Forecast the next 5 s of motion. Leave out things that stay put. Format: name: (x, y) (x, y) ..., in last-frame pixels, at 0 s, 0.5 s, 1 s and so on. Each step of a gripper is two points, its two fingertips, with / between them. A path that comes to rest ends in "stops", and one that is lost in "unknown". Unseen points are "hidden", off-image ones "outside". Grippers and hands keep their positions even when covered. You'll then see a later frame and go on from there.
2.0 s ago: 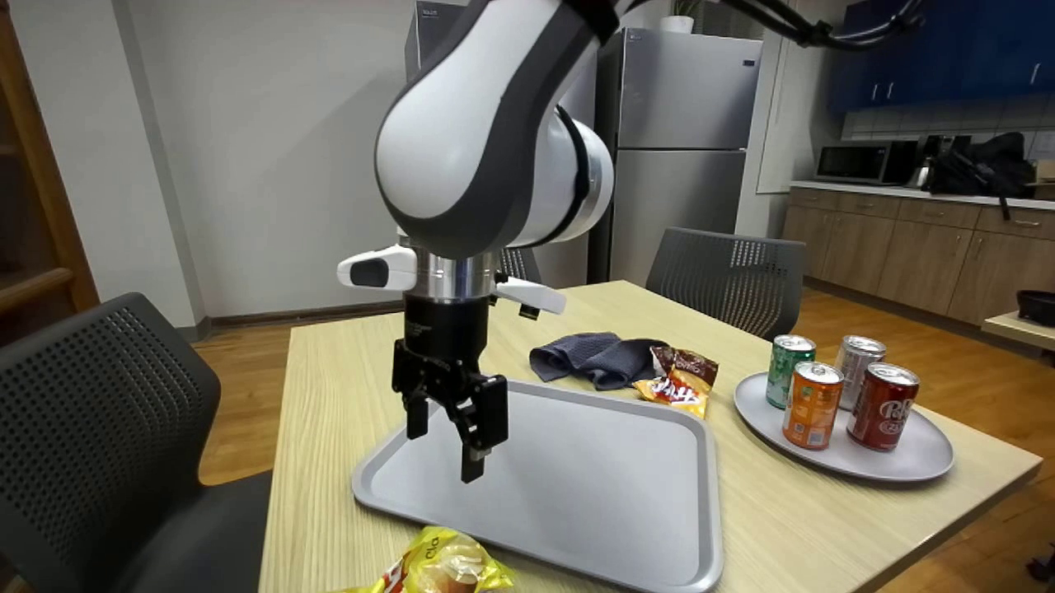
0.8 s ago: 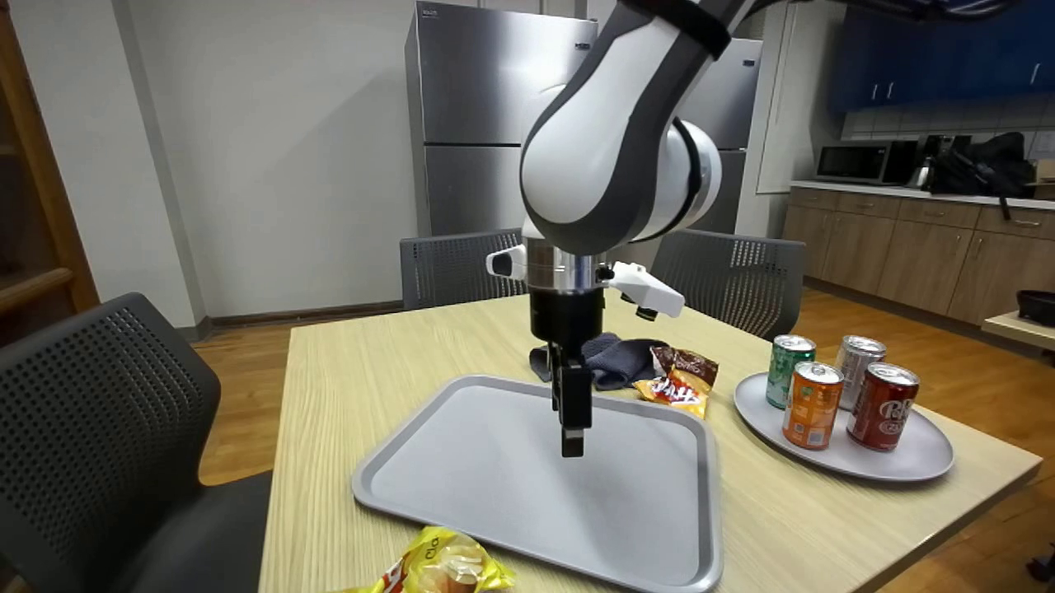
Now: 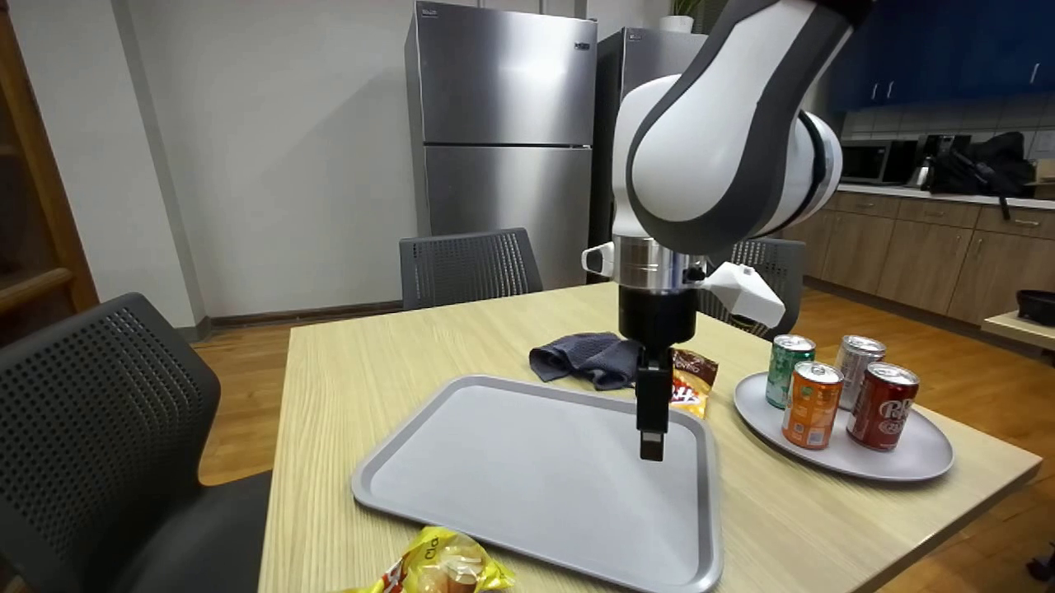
gripper: (651, 413)/(654, 457) (658, 414)/(661, 458) (659, 415)/(661, 459) (665, 399)/(672, 443) (697, 378)/(717, 418) (732, 355)/(760, 390) (744, 362)/(780, 394) (756, 367)/(796, 398) (766, 368)/(807, 398) (780, 371)/(822, 402) (791, 375)/(834, 406)

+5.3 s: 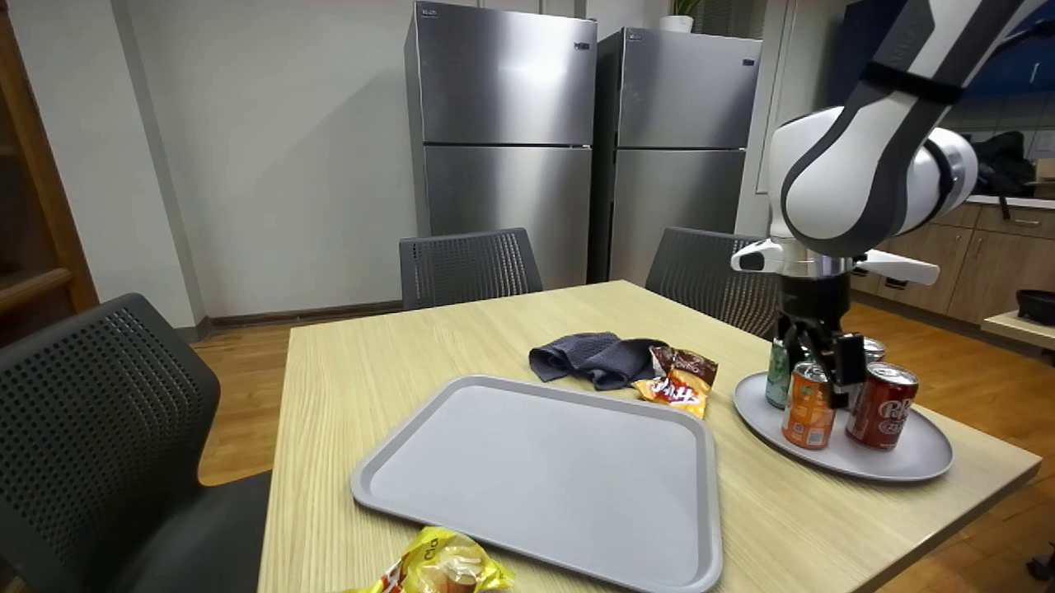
orange soda can: (813, 405) (814, 409) (809, 409) (768, 391) (711, 388) (654, 386) (600, 394) (560, 415) (544, 430) (541, 436) (541, 438)
gripper: (796, 375)/(839, 406) (805, 387)/(834, 408) (800, 386)/(829, 408) (762, 371)/(788, 393) (706, 367)/(730, 389) (647, 362)/(671, 385) (594, 372)/(616, 395) (551, 390)/(571, 414) (535, 407)/(554, 433) (531, 402)/(554, 433) (527, 377)/(553, 414)

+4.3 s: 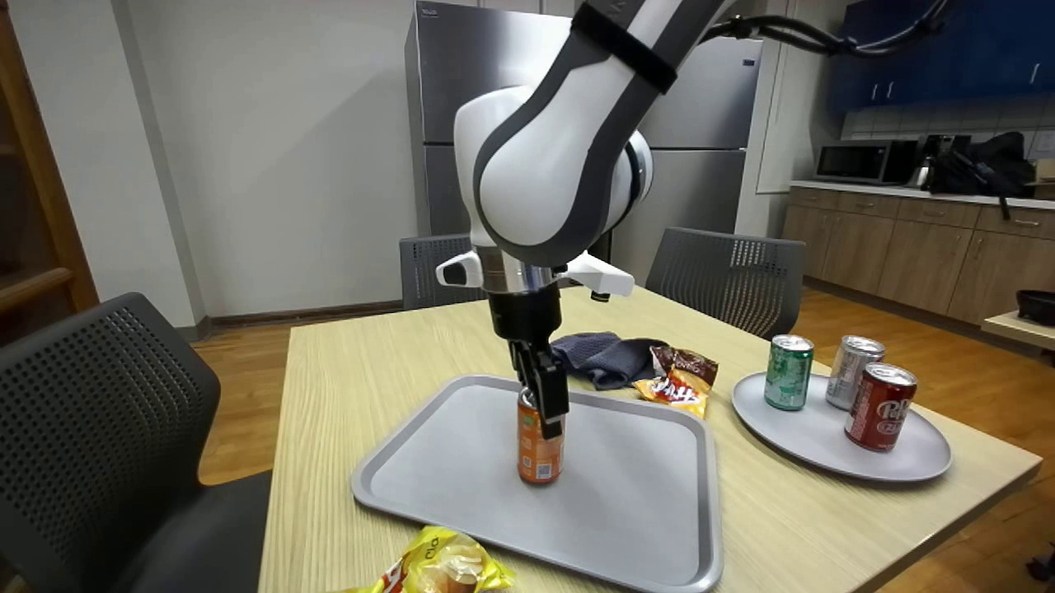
gripper: (533, 408)/(552, 434) (526, 386)/(553, 423) (539, 358)/(558, 394) (573, 335)/(576, 369) (620, 349)/(615, 379) (669, 341)/(662, 369) (705, 334)/(697, 360) (739, 330)/(729, 354) (774, 325)/(762, 348) (818, 309)/(806, 332) (824, 310)/(811, 333)

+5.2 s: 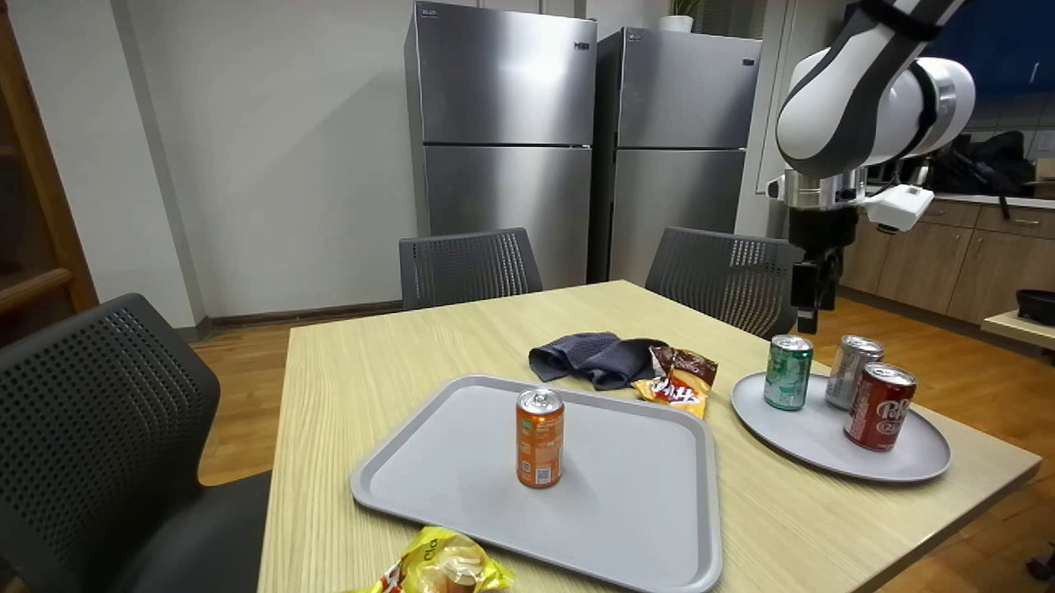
gripper: (824, 310)/(811, 333) (824, 310)/(811, 333) (824, 312)/(811, 335) (818, 321)/(806, 344) (808, 328)/(797, 351) (805, 336)/(794, 359) (806, 346)/(795, 370) (805, 348)/(795, 372) (804, 350)/(794, 374) stops

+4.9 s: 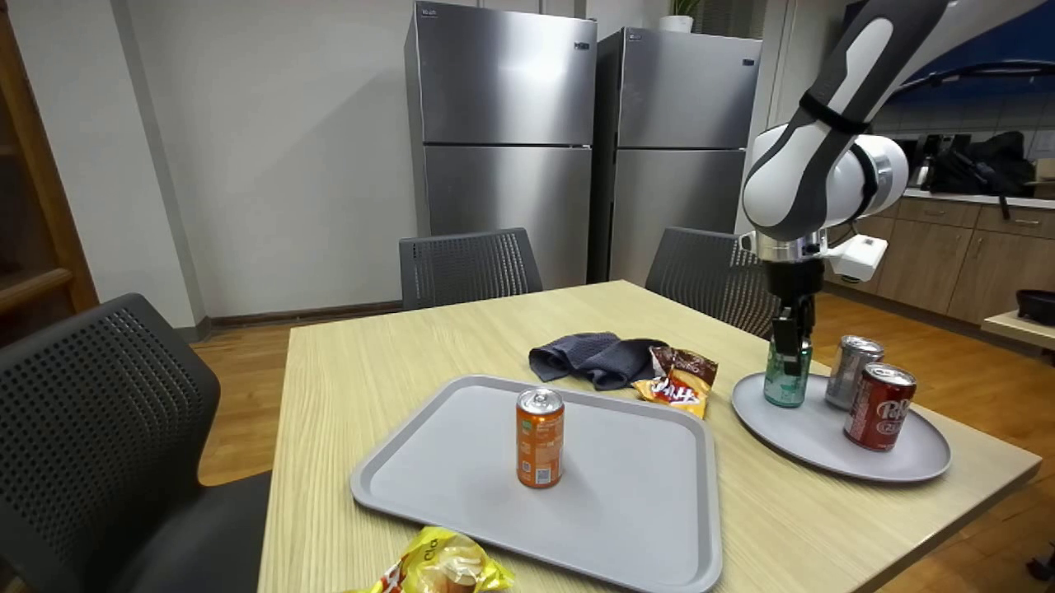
green soda can: (786, 371) (785, 363) (775, 340) (753, 335) (720, 344) (689, 356) (664, 366) (639, 372) (613, 377) (598, 383) (583, 390)
gripper: (802, 358)/(797, 374) (801, 353)/(797, 369) (790, 326)/(789, 342) (767, 321)/(770, 337) (733, 328)/(739, 345) (698, 340)/(707, 359) (672, 351)/(682, 371) (651, 361)/(660, 381) (622, 361)/(630, 381) (596, 365)/(601, 387) (585, 371)/(590, 393)

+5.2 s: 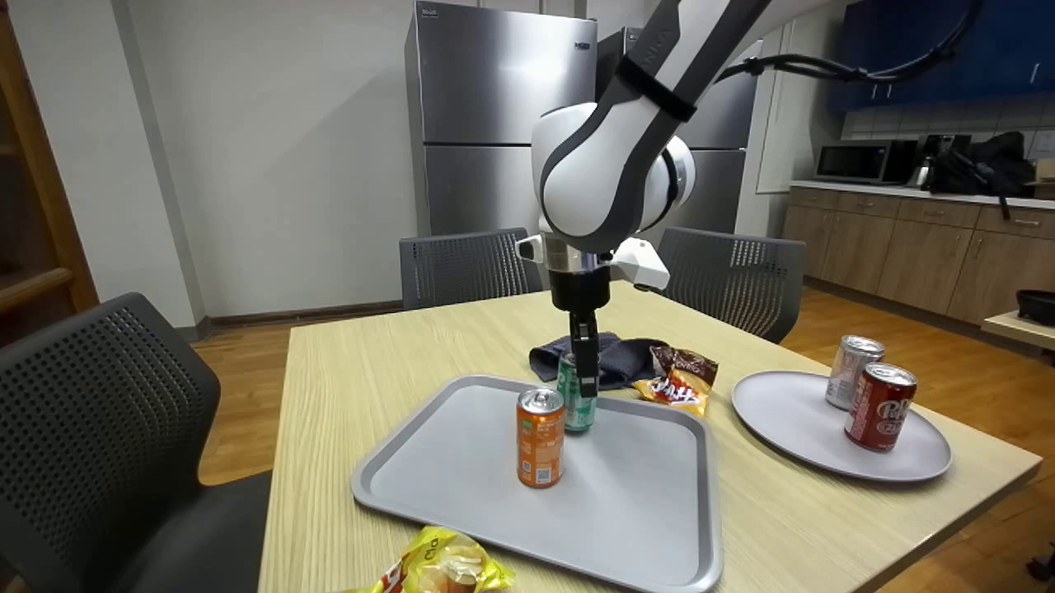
gripper: (585, 372)/(590, 395) (583, 342)/(590, 374) (594, 306)/(604, 337) (624, 285)/(635, 314) (659, 277)/(670, 304) (659, 278)/(670, 305) (659, 278)/(670, 305) (662, 280)/(672, 307) (688, 275)/(688, 302) (738, 274)/(730, 299) (806, 283)/(790, 308)

